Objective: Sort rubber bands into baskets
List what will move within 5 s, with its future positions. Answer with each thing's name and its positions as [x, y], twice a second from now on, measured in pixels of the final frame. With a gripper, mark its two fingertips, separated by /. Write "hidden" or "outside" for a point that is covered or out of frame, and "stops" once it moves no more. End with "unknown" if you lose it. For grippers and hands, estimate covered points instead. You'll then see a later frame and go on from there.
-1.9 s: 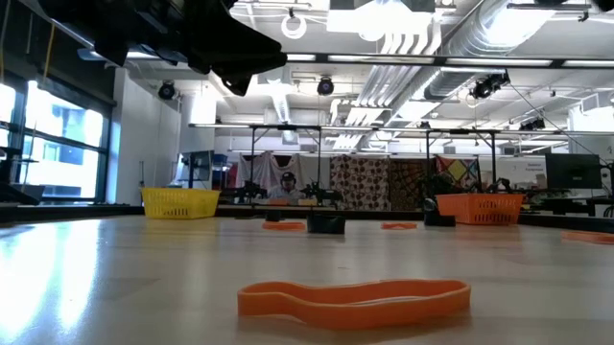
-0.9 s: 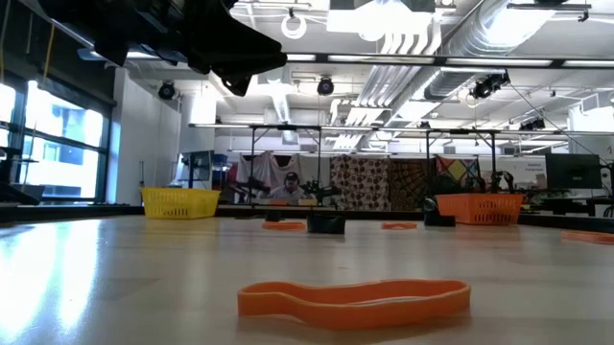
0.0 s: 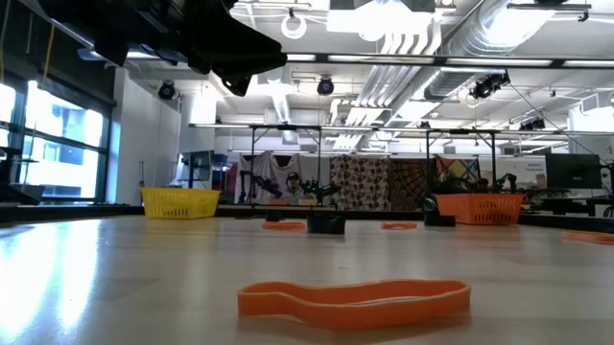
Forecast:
black rubber band: [326, 224] [326, 224] [326, 224] [326, 224] [326, 224] [326, 224] [326, 224] [326, 224] [326, 224] [326, 224] [359, 187]
robot's left gripper: [286, 59]/[281, 51] [286, 59]/[281, 51] [284, 64]/[279, 56] [284, 65]/[278, 58] [287, 71]/[284, 64] [281, 88]/[281, 87] [287, 63]/[287, 63] [291, 40]/[291, 40] [291, 31]/[291, 31] [289, 27]/[289, 27] [291, 33]/[291, 33]
robot's right gripper: outside outside outside outside outside outside [566, 158]/[565, 158] [395, 158]/[396, 160] [345, 197]/[358, 200] [329, 227]/[342, 227] [332, 217]/[333, 217]

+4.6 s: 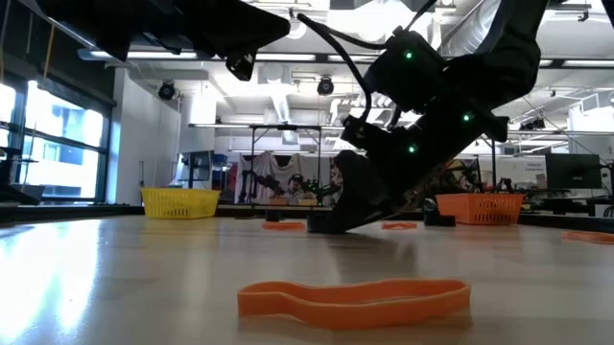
black rubber band: [326, 224] [367, 178] [408, 131] [469, 164] [478, 183] [482, 192] hidden hidden hidden hidden hidden
robot's left gripper: [289, 27]/[289, 27] [291, 36]/[291, 36] [291, 43]/[291, 43] [289, 49]/[289, 49] [290, 52]/[290, 52] [285, 73]/[285, 73] [278, 96]/[278, 96] [276, 101]/[276, 101] [273, 108]/[273, 108] [270, 113]/[270, 113] [264, 102]/[264, 102]
robot's right gripper: [326, 230]/[338, 230] [335, 199]/[336, 199] [408, 134]/[409, 134] [472, 163]/[472, 163] [477, 188]/[477, 188] [479, 195]/[482, 195] [476, 194]/[481, 195] [458, 179]/[458, 179] [460, 204]/[460, 204] [457, 209]/[467, 208] [451, 181]/[452, 181]

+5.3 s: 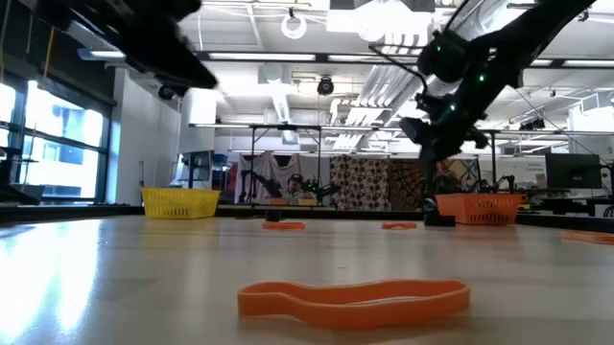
orange rubber band: hidden hidden hidden hidden hidden hidden [19, 182] [85, 125] [162, 92] [243, 64] [281, 55]
robot's left gripper: [217, 84]/[217, 84] [77, 114]/[77, 114] outside outside outside outside outside [78, 109]/[78, 109] [202, 38]/[202, 38] [266, 28]/[266, 28] [283, 21]/[283, 21]
robot's right gripper: [420, 169]/[420, 169] [397, 148]/[397, 148] [395, 141]/[395, 141] [394, 138]/[394, 138] [394, 138]/[394, 138] [392, 136]/[392, 136] [385, 131]/[385, 131] [372, 110]/[372, 110] [359, 58]/[359, 63] [323, 45]/[323, 60] [285, 43]/[287, 56]

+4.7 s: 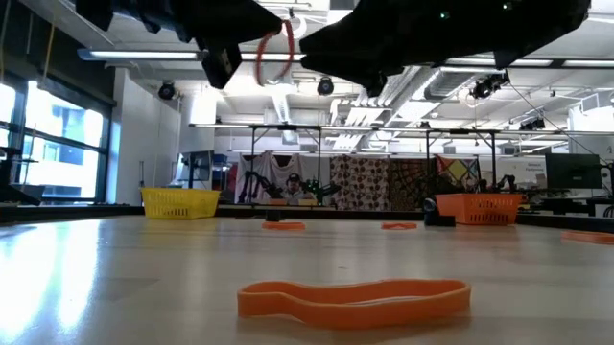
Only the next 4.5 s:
orange rubber band: [275, 53] [284, 56] [312, 61] [413, 48] [565, 18] hidden hidden hidden hidden hidden
robot's left gripper: [280, 26]/[280, 26] [283, 20]/[283, 20] [285, 40]/[283, 32] [284, 41]/[280, 24] [280, 52]/[276, 36] [279, 53]/[276, 38] [279, 53]/[276, 38] [279, 53]/[276, 38] [279, 53]/[276, 38] [278, 91]/[278, 80]
robot's right gripper: [304, 46]/[305, 61] [285, 50]/[286, 54] [305, 55]/[305, 55] [386, 35]/[386, 35] [544, 49]/[544, 49] outside outside outside outside outside

